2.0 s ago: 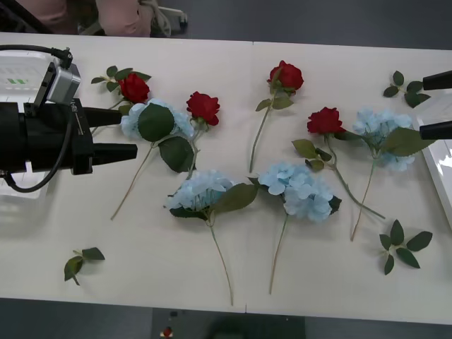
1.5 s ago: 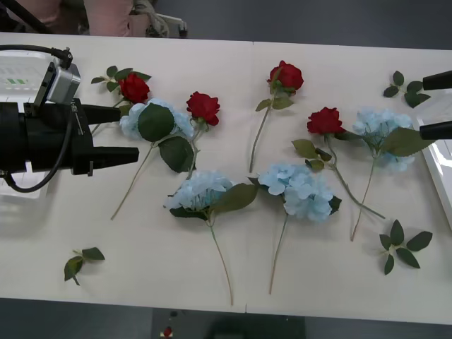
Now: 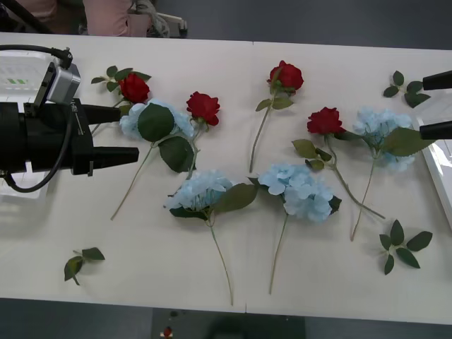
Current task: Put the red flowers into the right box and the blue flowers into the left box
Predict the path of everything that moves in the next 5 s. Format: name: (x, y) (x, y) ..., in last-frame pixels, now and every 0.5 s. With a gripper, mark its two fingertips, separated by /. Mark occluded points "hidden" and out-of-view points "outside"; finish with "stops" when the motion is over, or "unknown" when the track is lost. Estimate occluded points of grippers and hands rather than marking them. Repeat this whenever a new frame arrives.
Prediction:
blue hydrangea: (381, 152) (381, 152) (381, 152) (381, 152) (381, 152) (381, 152) (381, 152) (381, 152) (382, 151) (382, 129) (377, 100)
left gripper: (121, 114)/(139, 155) (119, 110)/(137, 147) (117, 106)/(136, 140) (115, 102)/(134, 133) (95, 102)/(107, 119) (75, 103)/(80, 106) (94, 114)/(100, 119) (102, 127)/(115, 131) (97, 133)/(117, 139) (93, 131)/(116, 137) (97, 131)/(110, 135)
right gripper: (423, 83)/(420, 132) (422, 85)/(419, 134) (422, 88)/(419, 136) (421, 90)/(419, 138) (403, 123)/(398, 151) (385, 157)/(376, 164) (373, 167)/(355, 172) (376, 171)/(352, 175) (376, 173)/(367, 175) (380, 149)/(374, 151) (377, 127)/(373, 130)

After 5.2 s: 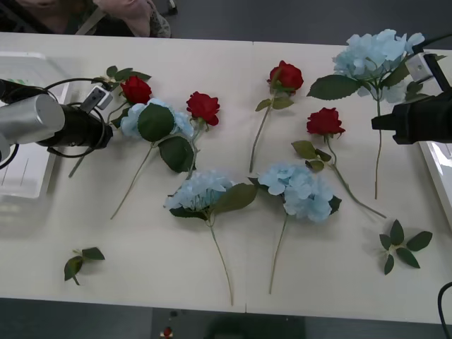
red rose: (118, 115) (130, 74) (142, 33) (181, 27) (228, 29) (275, 31) (291, 29) (301, 25) (301, 25) (302, 25) (313, 22)
blue hydrangea: (374, 88) (371, 107) (369, 126) (368, 129) stops
left gripper: (101, 132)/(106, 134) (125, 85)/(130, 87) (149, 38)/(153, 40) (186, 33)/(190, 37) (226, 39)/(230, 44) (266, 45)/(270, 51) (288, 39)/(292, 44) (307, 30)/(310, 35) (299, 26)/(313, 36) (292, 22)/(316, 38) (271, 31)/(309, 56)
right gripper: (374, 121)/(371, 124) (376, 115)/(364, 125) (377, 109)/(356, 126) (359, 103)/(340, 123) (336, 97)/(321, 118) (313, 90)/(303, 114) (287, 90)/(278, 113) (261, 90)/(252, 112) (261, 93)/(255, 107) (261, 95)/(259, 101) (274, 95)/(272, 99)

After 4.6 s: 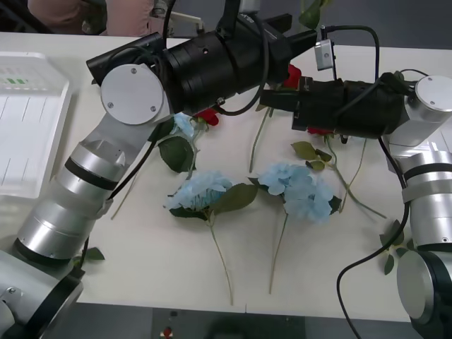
red rose: (302, 25) (316, 21) (393, 26) (440, 29) hidden hidden hidden hidden hidden hidden hidden
blue hydrangea: (155, 145) (155, 145) (155, 145) (155, 145) (155, 145) (155, 145) (153, 144) (147, 143) (129, 128) (62, 86) (1, 102)
left gripper: (291, 21)/(316, 38) (266, 33)/(307, 61) (179, 81)/(209, 116) (141, 121)/(156, 140) (134, 142)/(143, 147) (134, 147)/(147, 152) (138, 150)/(150, 154) (138, 151)/(145, 154) (124, 136)/(128, 139) (61, 90)/(65, 94) outside
right gripper: (261, 95)/(259, 100) (278, 95)/(275, 99) (360, 110)/(358, 114) outside outside outside outside (431, 118)/(424, 122) (400, 124)/(390, 128) (363, 138)/(347, 141) (367, 145)/(345, 148)

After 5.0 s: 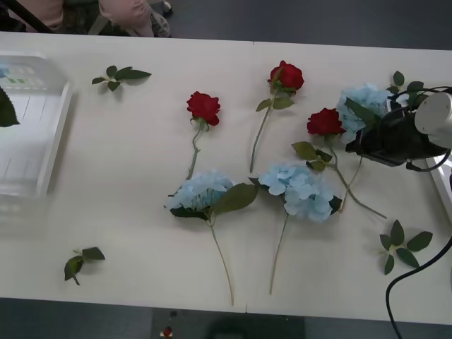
blue hydrangea: (368, 129) (365, 126) (360, 79) (333, 30) (303, 15) (283, 11) (262, 7) (265, 7) (264, 7) (264, 7) (246, 6)
blue hydrangea: (1, 102) (5, 129) (5, 139) (4, 138) hidden hidden hidden hidden hidden (4, 138) (4, 138)
left gripper: outside outside outside (54, 71)/(61, 74) (97, 70)/(104, 73) (168, 70)/(177, 70) (240, 69)/(250, 67) (268, 65)/(279, 62) (279, 74)/(292, 72) (287, 80)/(296, 78) (272, 75)/(275, 73)
right gripper: (367, 145)/(345, 148) (361, 145)/(351, 147) (353, 105)/(350, 108) (324, 50)/(322, 54) (296, 24)/(293, 28) (277, 14)/(274, 18) (258, 4)/(255, 8) stops

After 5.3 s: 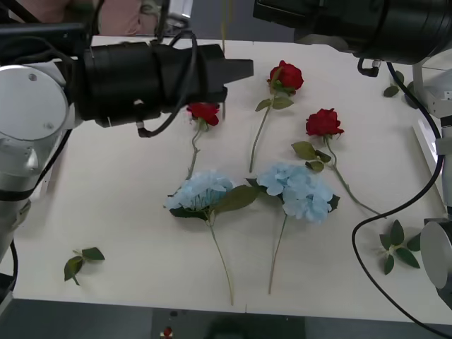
blue hydrangea: (224, 4) hidden hidden hidden hidden hidden (3, 120) stops
red rose: (331, 153) (331, 153) (331, 153) (331, 153) (331, 153) (331, 153) (331, 153) (331, 154) (333, 154) (338, 153) (361, 144)
left gripper: (251, 69)/(254, 67) outside outside outside outside outside outside (55, 95)/(64, 97) (110, 105)/(120, 106) (171, 121)/(184, 122) (193, 138)/(211, 141)
right gripper: (257, 1)/(254, 12) (278, 4)/(272, 18) (298, 8)/(289, 25) (349, 86)/(334, 87) (355, 120)/(338, 117) (347, 138)/(330, 136) (341, 153)/(323, 152) (339, 155)/(319, 157) (337, 155)/(324, 157) (337, 152)/(332, 153) (340, 147)/(335, 148)

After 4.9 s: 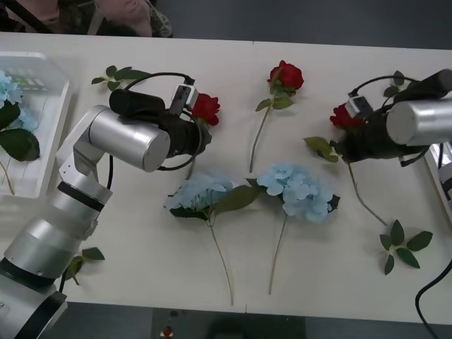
red rose: (345, 152) (422, 114) hidden hidden (449, 155) (451, 155) (451, 155) (451, 155) hidden (451, 155) (451, 155)
red rose: (197, 134) (197, 134) (197, 134) (197, 134) (197, 135) (195, 135) (184, 129) (159, 131) (152, 141) stops
left gripper: (194, 136)/(211, 138) (190, 146)/(209, 151) (189, 153)/(210, 162) (189, 157)/(212, 168) (188, 157)/(205, 165) (187, 156)/(192, 159) (174, 147)/(179, 150) (149, 141)/(155, 145) (140, 148)/(153, 153) (139, 144)/(159, 152) (144, 142)/(164, 150)
right gripper: (340, 147)/(335, 148) outside outside outside outside outside (355, 126)/(343, 126) (315, 162)/(300, 163) (291, 202)/(272, 203) (291, 225)/(269, 226) (293, 229)/(272, 229)

